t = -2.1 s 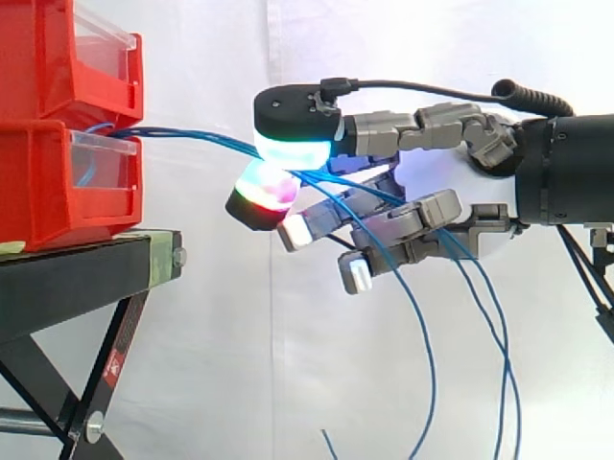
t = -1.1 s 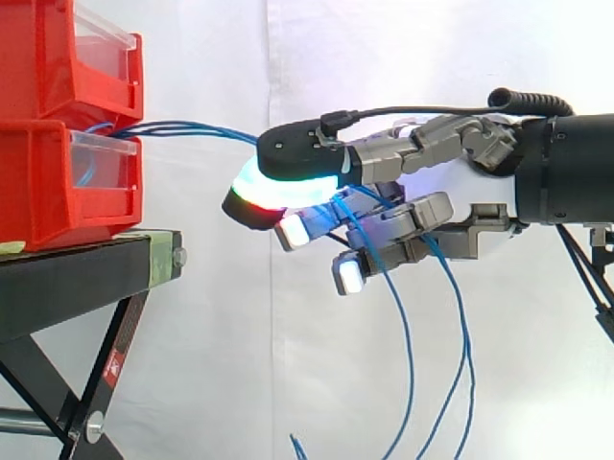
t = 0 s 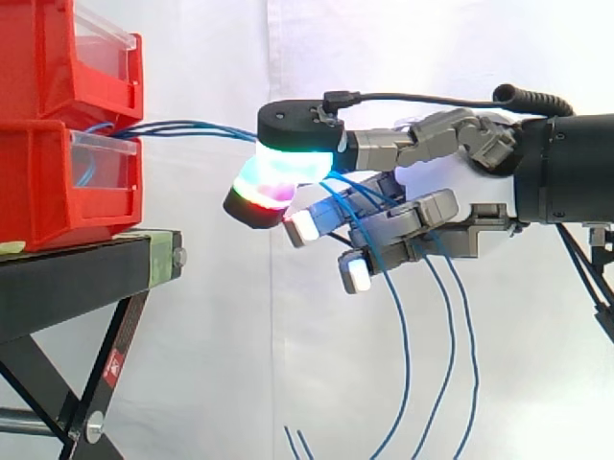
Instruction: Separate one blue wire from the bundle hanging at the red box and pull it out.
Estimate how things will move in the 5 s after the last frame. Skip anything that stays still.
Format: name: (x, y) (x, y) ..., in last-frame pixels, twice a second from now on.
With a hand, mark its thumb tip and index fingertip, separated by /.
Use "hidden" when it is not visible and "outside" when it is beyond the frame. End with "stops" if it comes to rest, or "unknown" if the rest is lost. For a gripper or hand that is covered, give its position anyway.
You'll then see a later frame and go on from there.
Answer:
blue wire: (432, 233) (422, 237) (409, 221) (406, 208) (407, 199) (412, 192) (416, 187) (417, 188) (418, 190) (418, 191) (424, 188)
blue wire: (416, 243) (417, 243) (405, 227) (403, 213) (406, 203) (411, 195) (414, 190) (414, 191) (414, 193) (415, 194) (421, 192)
blue wire with yellow tie: (371, 245) (368, 243) (364, 220) (363, 208) (363, 201) (368, 198) (371, 195) (366, 194) (362, 193) (363, 196) (375, 198)
five-fingered robot hand: (276, 167)/(269, 177) (286, 105)/(273, 181) (278, 74)/(268, 153) (273, 72)/(267, 136) (272, 76)/(268, 124) (272, 86)/(270, 117) (272, 94)/(272, 112) (272, 95)/(273, 114) (272, 96)/(274, 116) (272, 104)/(272, 119) (273, 75)/(274, 117)

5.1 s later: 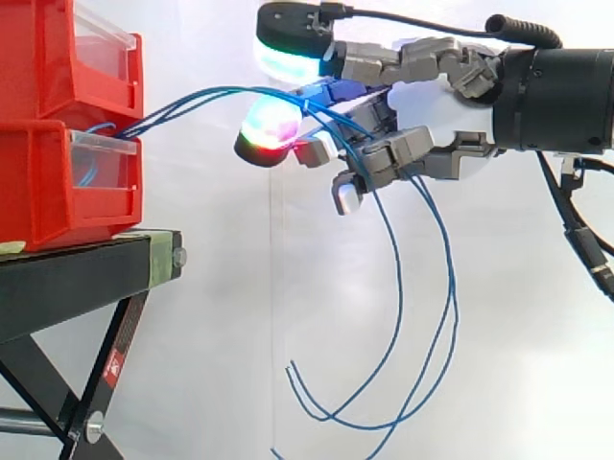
blue wire: (425, 187) (432, 187) (432, 187) (429, 188) (418, 195) (416, 195) (420, 195) (413, 199) (419, 199) (428, 195) (428, 195)
blue wire: (422, 192) (430, 192) (430, 192) (427, 193) (413, 199) (411, 199) (416, 199) (408, 202) (414, 203) (425, 200) (425, 199)
blue wire with yellow tie: (377, 197) (386, 199) (387, 199) (383, 202) (363, 212) (359, 217) (361, 218) (351, 222) (364, 236) (377, 233) (385, 219)
five-fingered robot hand: (273, 66)/(274, 116) (272, 90)/(276, 116) (272, 84)/(278, 115) (272, 85)/(278, 115) (272, 97)/(272, 119) (273, 70)/(272, 118) (270, 94)/(274, 118) (270, 99)/(271, 120) (273, 64)/(272, 119) (270, 84)/(275, 121) (271, 72)/(275, 121)

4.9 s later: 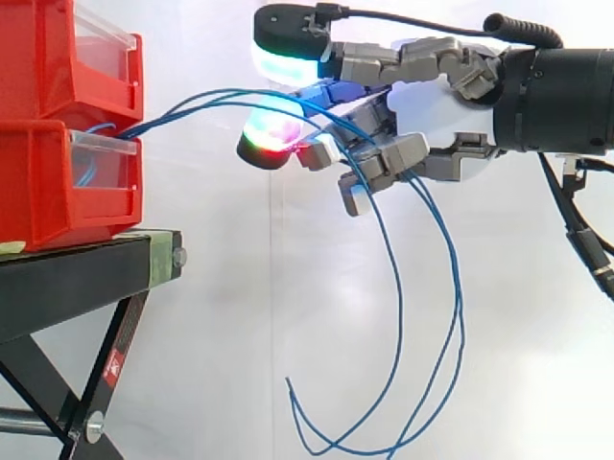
blue wire: (428, 195) (428, 195) (413, 199) (418, 203) (422, 203) (415, 203) (403, 203) (405, 203) (401, 203) (400, 203) (394, 204)
blue wire: (425, 199) (425, 199) (412, 204) (409, 207) (411, 207) (408, 207) (384, 210) (390, 210) (388, 210) (384, 210) (367, 209)
blue wire with yellow tie: (380, 220) (403, 212) (394, 222) (391, 231) (393, 232) (393, 232) (286, 235) (249, 261) stops
five-fingered robot hand: (272, 69)/(275, 121) (269, 85)/(275, 121) (269, 96)/(273, 121) (269, 87)/(272, 122) (269, 89)/(272, 122) (269, 97)/(272, 121) (272, 140)/(263, 122) (269, 85)/(265, 119) (268, 81)/(266, 120) (268, 89)/(268, 120) (268, 96)/(269, 120)

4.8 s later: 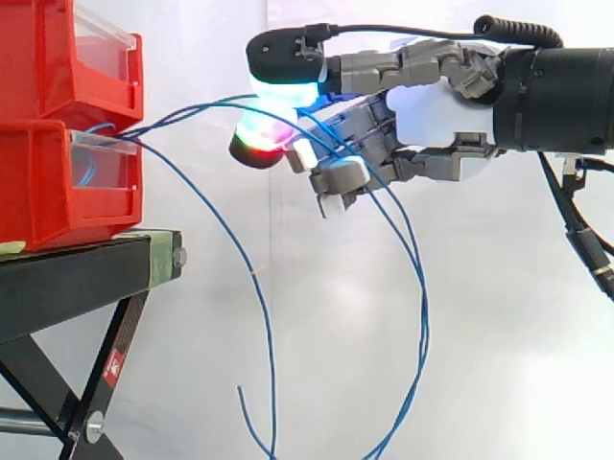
blue wire: (399, 203) (388, 208) (376, 228) (369, 249) (377, 233) (393, 191) (417, 209) (436, 225) (439, 202) (436, 196) (436, 196)
blue wire: (382, 210) (334, 219) (292, 243) (285, 255) (285, 253) (290, 251) (293, 251) (289, 252) stops
blue wire with yellow tie: (248, 261) (244, 261) (249, 263) (256, 264) (253, 263) (256, 263) (252, 264) (234, 268) stops
five-fingered robot hand: (268, 94)/(269, 120) (270, 105)/(269, 126) (286, 155)/(282, 169) (313, 213)/(310, 227) (334, 210)/(331, 228) (367, 182)/(362, 199) (416, 216)/(411, 232) (448, 236)/(442, 252) (434, 203)/(426, 220) (431, 197)/(423, 215) (431, 197)/(423, 215)

